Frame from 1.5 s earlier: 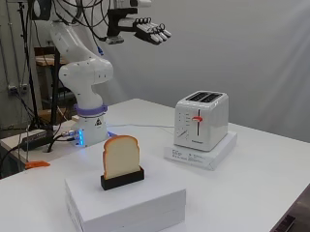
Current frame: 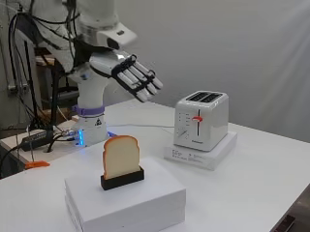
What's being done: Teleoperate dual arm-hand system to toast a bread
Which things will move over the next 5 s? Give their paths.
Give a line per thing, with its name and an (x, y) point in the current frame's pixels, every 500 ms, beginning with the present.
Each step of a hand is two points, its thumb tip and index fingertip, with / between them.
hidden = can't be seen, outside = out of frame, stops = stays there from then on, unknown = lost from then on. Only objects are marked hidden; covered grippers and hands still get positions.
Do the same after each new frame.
slice of bread: (122, 158) (122, 158) (142, 132) (175, 88) (188, 90) (202, 92) (207, 94) (209, 96) stops
five-fingered robot hand: (141, 95)/(161, 87) (127, 138)/(137, 139) (140, 130)/(148, 130) (170, 87)/(182, 82) (184, 87)/(196, 85) (198, 87)/(210, 88) (204, 87)/(217, 90) (206, 86)/(219, 87) (222, 80)/(241, 75) (211, 111)/(229, 114) (206, 121)/(226, 126)

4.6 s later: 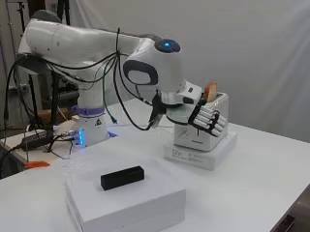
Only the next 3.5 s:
five-fingered robot hand: (208, 117)/(226, 121) (206, 122)/(226, 127) (204, 135)/(221, 143) (208, 131)/(226, 134) (212, 126)/(231, 125) (211, 120)/(231, 116) (208, 112)/(228, 108) (205, 105)/(225, 99)

